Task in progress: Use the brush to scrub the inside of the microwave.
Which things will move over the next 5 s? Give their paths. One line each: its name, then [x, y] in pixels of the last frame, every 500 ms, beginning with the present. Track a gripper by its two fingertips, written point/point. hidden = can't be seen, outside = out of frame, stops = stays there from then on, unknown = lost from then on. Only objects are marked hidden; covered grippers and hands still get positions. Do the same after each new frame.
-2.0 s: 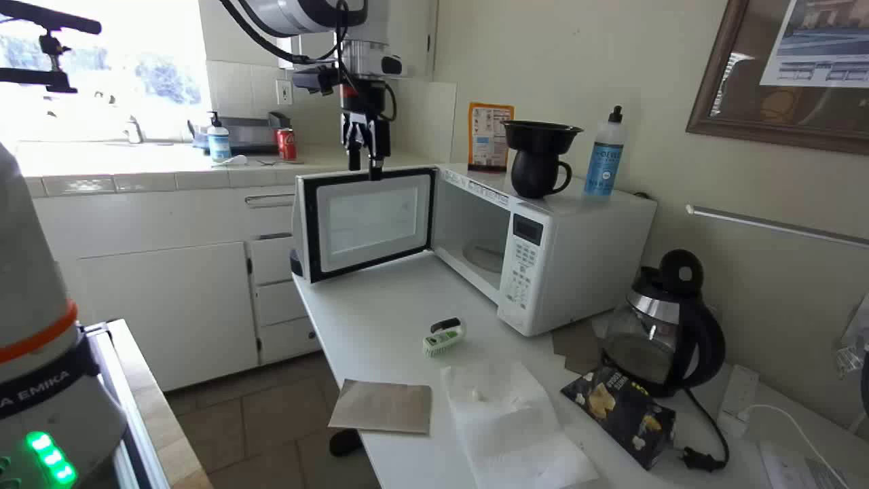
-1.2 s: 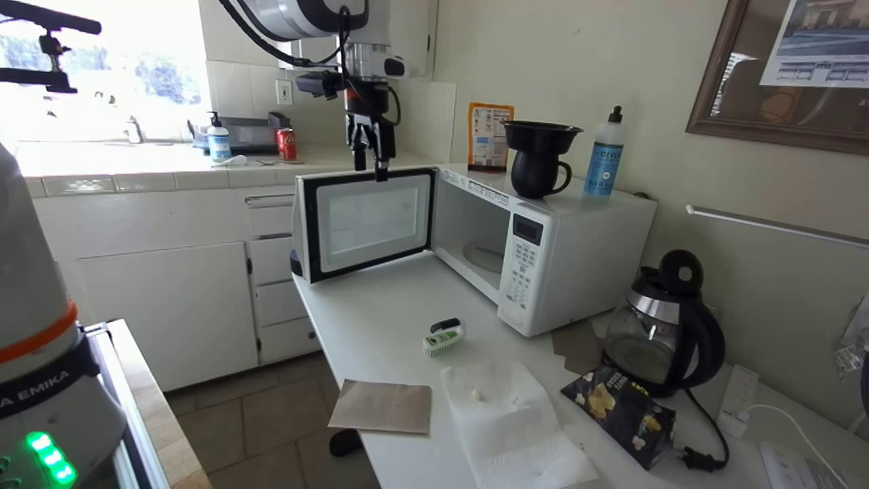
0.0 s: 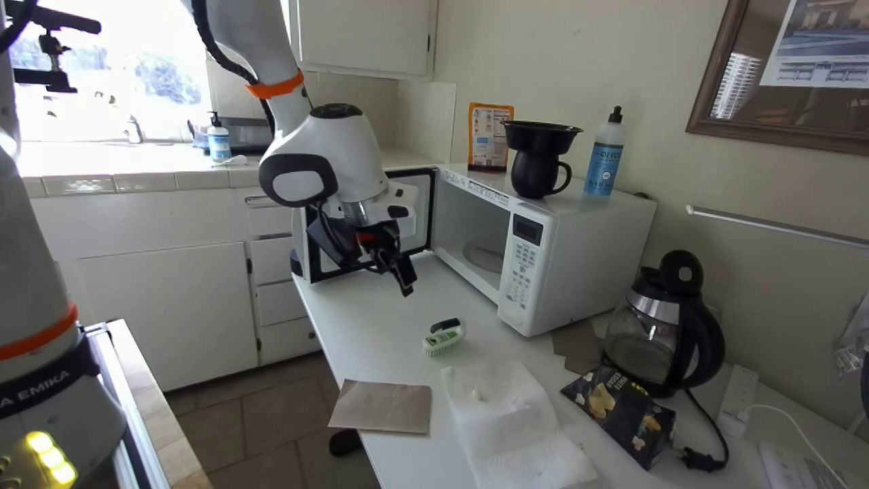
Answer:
gripper: [408, 292]/[384, 272] [429, 299]/[407, 279] [435, 299]/[412, 281] [439, 326]/[414, 309] [439, 354]/[412, 335] [441, 350]/[416, 330] [446, 345]/[421, 326] [448, 344]/[423, 325] [452, 337]/[432, 323] stops

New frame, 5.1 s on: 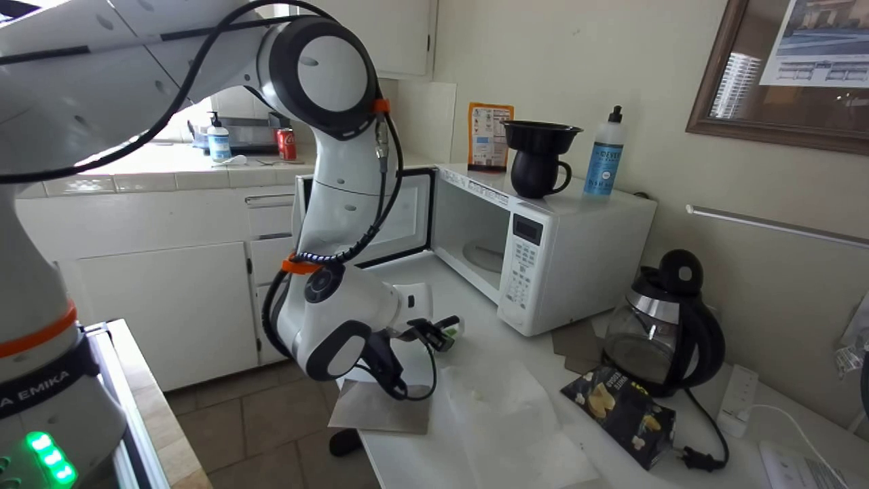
white and green scrub brush: [443, 334] [446, 313] [443, 264] [443, 245] [444, 232] [453, 231] [463, 233] [471, 236] [479, 239] stops
gripper: [449, 341]/[437, 331] [453, 322]/[441, 313] [448, 271]/[436, 264] [445, 235]/[434, 229] [447, 239]/[436, 234] [457, 238]/[446, 232] [465, 242]/[455, 237] [475, 254]/[466, 250] [488, 244]/[478, 240] stops

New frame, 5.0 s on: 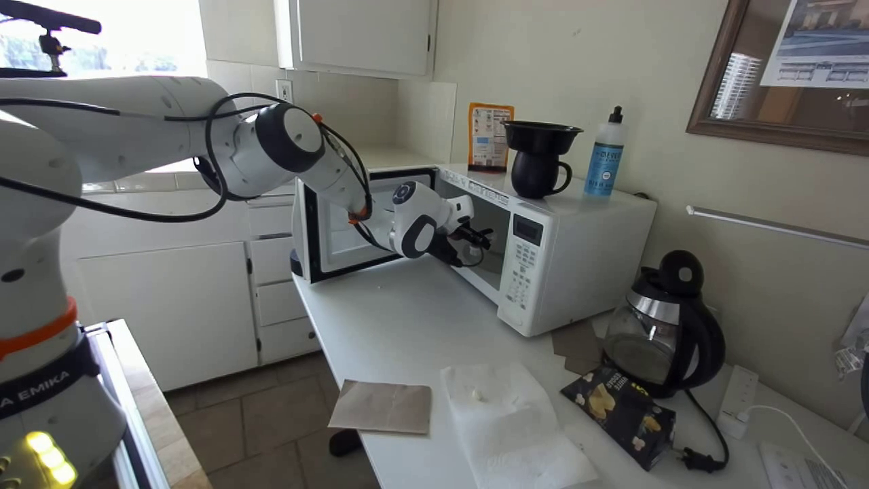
white and green scrub brush: [479, 240] [483, 246] [486, 251] [491, 255] [489, 253] [485, 250] [487, 251] [491, 253] [494, 255] [485, 250] [477, 246]
gripper: [487, 245]/[478, 241] [492, 250]/[483, 246] [493, 255]/[483, 251] [498, 258]/[489, 253] [493, 255]/[484, 251] [484, 251]/[475, 246] [508, 263]/[500, 257] [481, 250]/[472, 245] [500, 257]/[491, 253] [498, 257]/[490, 253] [478, 249]/[469, 244]

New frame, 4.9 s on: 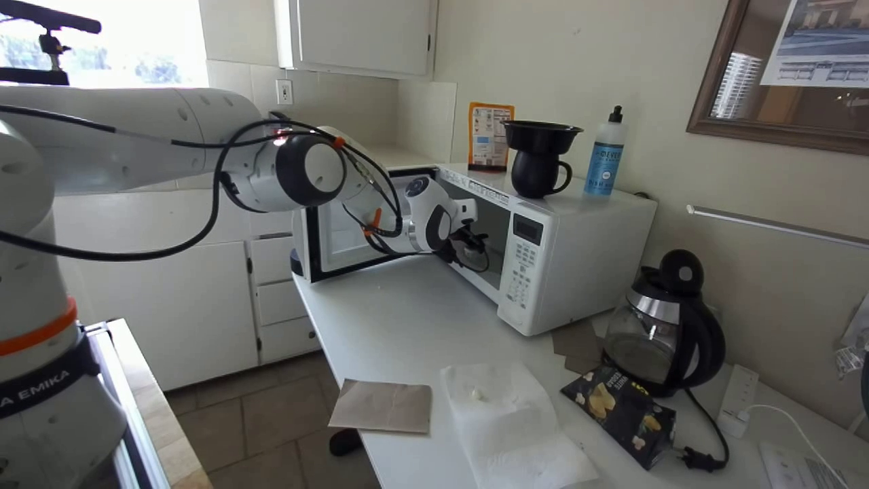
white and green scrub brush: [477, 246] [477, 246] [478, 246] [482, 241] [479, 243] [469, 243] [458, 248] [456, 268] [477, 309] [509, 348] [523, 372]
gripper: [482, 250]/[473, 245] [481, 249]/[472, 244] [482, 250]/[474, 245] [488, 245]/[479, 239] [484, 247]/[474, 242] [476, 246]/[465, 242] [457, 247]/[446, 242] [458, 276]/[449, 267] [472, 314]/[468, 303] [508, 370]/[510, 356] [516, 381]/[517, 368]

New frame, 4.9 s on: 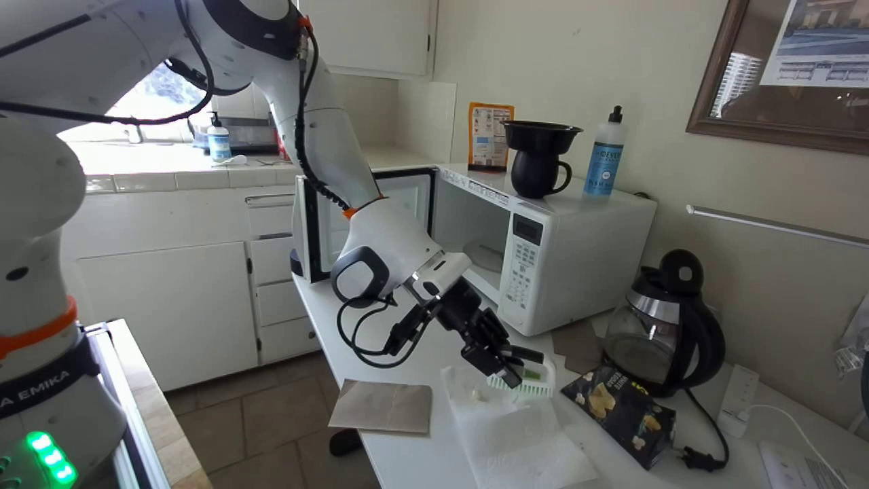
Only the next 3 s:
white and green scrub brush: [523, 372] [526, 373] [527, 399] [536, 426] [538, 434] stops
gripper: [516, 382]/[517, 368] [519, 380]/[520, 367] [522, 408]/[522, 393] [531, 444]/[532, 427] [523, 445]/[521, 412] [508, 442]/[496, 410] [512, 405]/[482, 375]

